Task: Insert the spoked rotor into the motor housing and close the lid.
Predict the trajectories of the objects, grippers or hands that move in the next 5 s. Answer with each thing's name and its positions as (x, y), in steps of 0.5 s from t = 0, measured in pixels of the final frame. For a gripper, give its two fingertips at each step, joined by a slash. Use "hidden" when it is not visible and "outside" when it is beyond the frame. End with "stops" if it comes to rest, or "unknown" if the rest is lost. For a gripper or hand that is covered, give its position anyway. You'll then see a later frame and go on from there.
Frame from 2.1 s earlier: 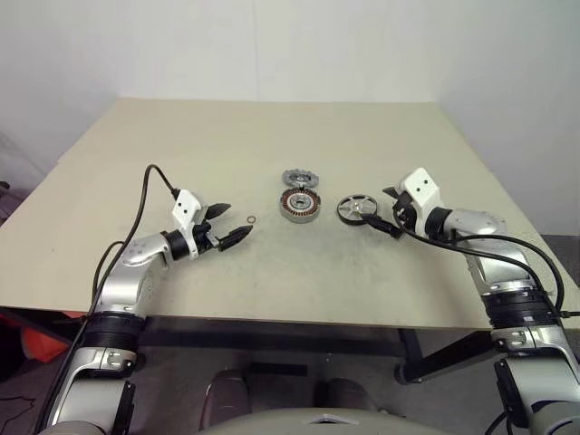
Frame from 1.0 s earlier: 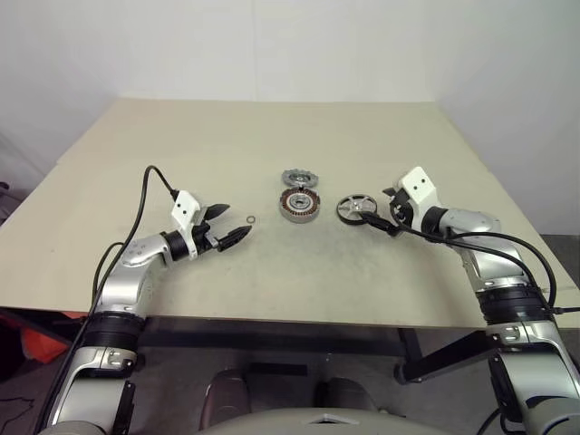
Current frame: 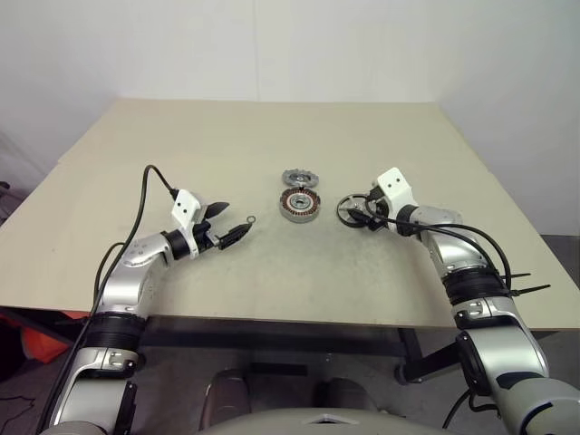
spoked metal rotor: (356, 210) (357, 210) (356, 210) (354, 208) (353, 203) (331, 214) (295, 237) (266, 256) (265, 260) stops
left gripper: (230, 203)/(253, 223) (230, 204)/(252, 224) (230, 204)/(252, 225) (230, 204)/(252, 225) (228, 206)/(251, 226) (219, 203)/(243, 222) (204, 197)/(230, 214) (195, 192)/(222, 208) (203, 194)/(229, 211) (212, 196)/(237, 214) (218, 200)/(242, 218)
right gripper: (347, 210)/(365, 197) (359, 206)/(373, 201) (363, 211)/(368, 216) (355, 208)/(360, 214) (353, 208)/(357, 211) (333, 219)/(336, 222) (298, 241)/(301, 244) (271, 259)/(274, 262) (283, 247)/(290, 246) (309, 221)/(320, 213) (308, 210)/(317, 191)

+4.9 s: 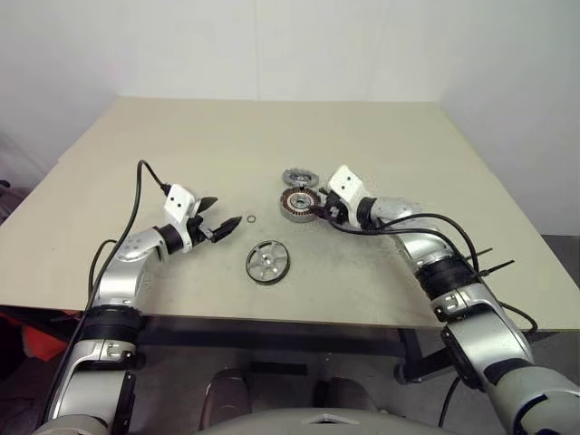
motor housing with copper coils: (300, 205) (300, 205) (300, 205) (312, 209) (326, 214) (322, 227) (309, 231) (300, 225) stops
round grey motor lid: (300, 178) (300, 178) (300, 178) hidden hidden hidden hidden (341, 223) stops
left gripper: (218, 198)/(242, 217) (218, 206)/(243, 224) (215, 207)/(240, 225) (214, 206)/(239, 224) (214, 206)/(238, 223) (214, 207)/(240, 224) (213, 210)/(237, 227) (212, 213)/(237, 230) (214, 210)/(239, 228) (228, 204)/(250, 221) (238, 207)/(260, 224)
right gripper: (308, 208)/(319, 190) (307, 215)/(310, 193) (305, 225)/(308, 201) (313, 221)/(318, 203) (322, 221)/(330, 205) (312, 231)/(322, 217) (293, 236)/(304, 222) (279, 225)/(290, 214) (276, 216)/(291, 205) (306, 185)/(321, 176) (326, 180)/(342, 173)

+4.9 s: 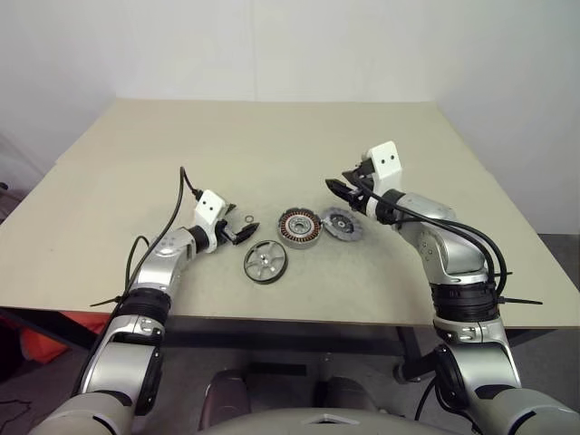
small metal washer: (249, 218) (251, 218) (254, 218) (254, 218) (256, 219) (257, 219) (279, 216) (300, 213) (307, 220) (309, 224) (309, 225)
left gripper: (237, 206)/(259, 223) (242, 211)/(264, 229) (246, 212)/(270, 228) (251, 213)/(268, 225) (254, 216)/(264, 223) (257, 217)/(262, 221) (278, 213)/(283, 217) (299, 209)/(303, 214) (306, 216)/(311, 221) (309, 221)/(312, 225) (309, 222)/(313, 226)
right gripper: (325, 180)/(342, 173) (327, 180)/(343, 174) (327, 180)/(343, 174) (329, 183)/(345, 177) (330, 179)/(347, 174) (330, 178)/(347, 173) (347, 195)/(359, 193) (364, 213)/(370, 213) (370, 215)/(375, 215) stops

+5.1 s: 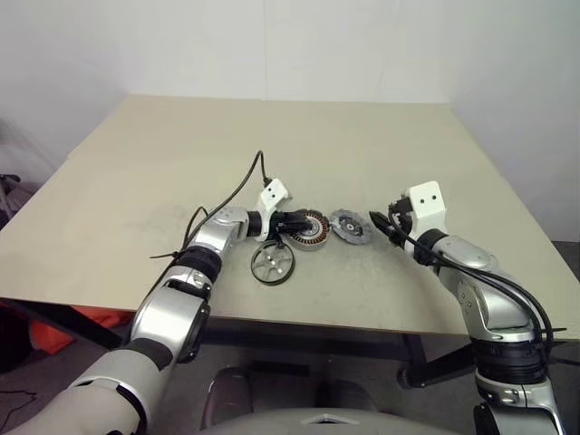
left gripper: (309, 222)/(313, 226) (298, 205)/(307, 215) (264, 188)/(277, 197) (246, 192)/(258, 200) (241, 193)/(254, 201) (241, 196)/(254, 202) (241, 198)/(254, 204) (241, 199)/(254, 206) (240, 201)/(254, 208) stops
right gripper: (369, 212)/(374, 212) (361, 208)/(367, 208) (331, 213)/(335, 212) (313, 221)/(317, 218) (305, 223)/(309, 221) (301, 223)/(305, 220) (298, 222)/(302, 219) (302, 217)/(306, 215) (306, 213)/(310, 210) (312, 214)/(316, 212) (304, 217)/(308, 214)

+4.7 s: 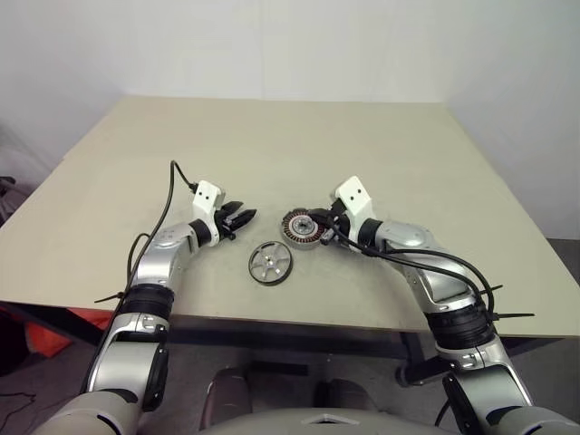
spoked metal rotor: (272, 263) (272, 263) (272, 263) (272, 263) (272, 263) (272, 263) (273, 262) (279, 254) (292, 233) (301, 221) (303, 219)
left gripper: (244, 203)/(257, 210) (241, 204)/(255, 211) (239, 204)/(253, 211) (240, 205)/(253, 212) (240, 208)/(253, 215) (238, 211)/(251, 218) stops
right gripper: (306, 213)/(310, 210) (302, 220)/(306, 217) (301, 221)/(304, 218) (302, 223)/(306, 222) (303, 244)/(306, 247) (296, 262)/(300, 266) (287, 263)/(291, 266) (294, 252)/(298, 255) (306, 231)/(310, 235) (315, 219)/(318, 223) (316, 218)/(320, 222)

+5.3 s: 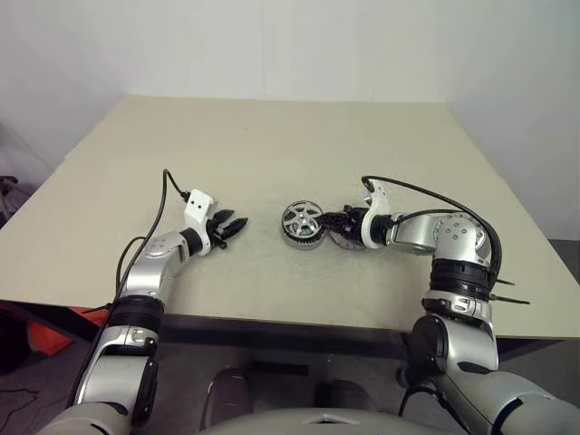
round grey motor lid: (347, 229) (347, 229) hidden hidden hidden (347, 229) (347, 229) (346, 228) (343, 227) (339, 224) (339, 220)
right gripper: (316, 219)/(320, 223) (317, 211)/(322, 214) (311, 218)/(315, 217) (307, 215)/(312, 212) (296, 225)/(300, 222) (318, 201)/(326, 198) (345, 222)/(351, 234) (353, 223)/(368, 248) (353, 220)/(367, 245) (338, 212)/(349, 236) (320, 204)/(327, 227)

